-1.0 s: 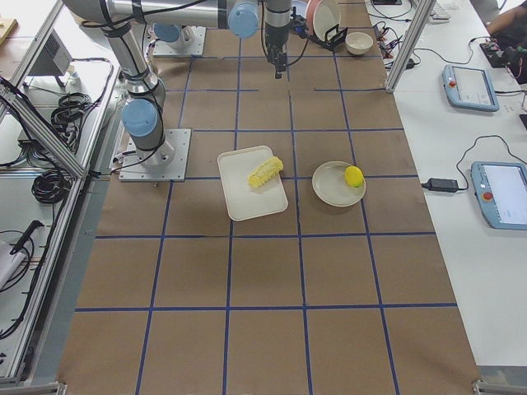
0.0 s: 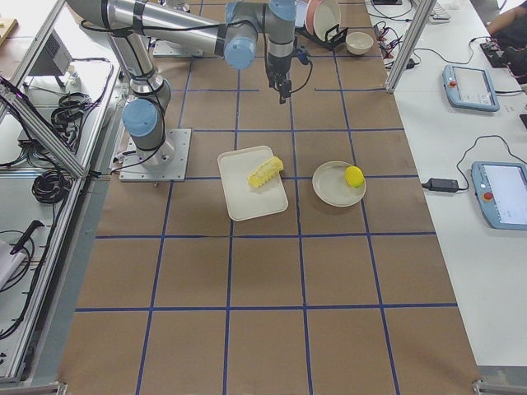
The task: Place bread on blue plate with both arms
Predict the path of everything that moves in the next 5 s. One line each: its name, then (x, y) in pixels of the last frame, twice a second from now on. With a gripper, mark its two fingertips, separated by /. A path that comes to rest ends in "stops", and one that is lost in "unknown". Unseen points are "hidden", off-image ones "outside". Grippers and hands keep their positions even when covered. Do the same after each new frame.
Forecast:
yellow ridged bread: (265, 171) (265, 171) (265, 171) (265, 171) (264, 169) (263, 166) (265, 133) (267, 101) (268, 84) stops
blue plate: (295, 13) (295, 13) (295, 13) (295, 13) (295, 13) (294, 10) hidden hidden hidden (290, 53) (290, 62)
left gripper: (282, 103)/(281, 96) (280, 137)/(277, 129) (277, 161)/(271, 153) (274, 170)/(268, 162) (271, 174)/(266, 166) (268, 169)/(264, 162) (269, 137)/(267, 130) (270, 105)/(270, 98) (270, 88)/(270, 81) stops
right gripper: outside outside outside outside (297, 8)/(301, 7) outside outside outside outside (296, 51)/(300, 49) (296, 54)/(300, 52)

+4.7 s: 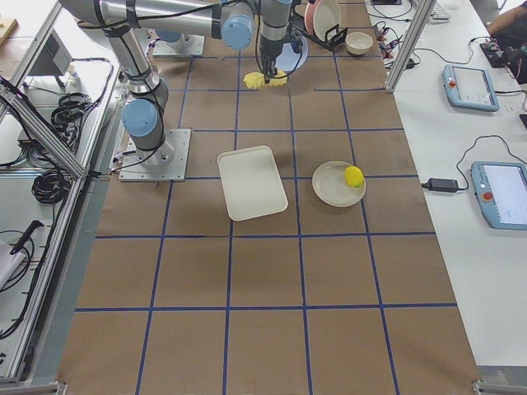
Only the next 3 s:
yellow ridged bread: (265, 79) (269, 81) (273, 83) (287, 83) (306, 76) stops
blue plate: (290, 53) (291, 68) (291, 82) stops
left gripper: (268, 83)/(268, 76) (271, 85)/(272, 78) (275, 86)/(276, 79) (289, 86)/(288, 80) (308, 79)/(305, 73) stops

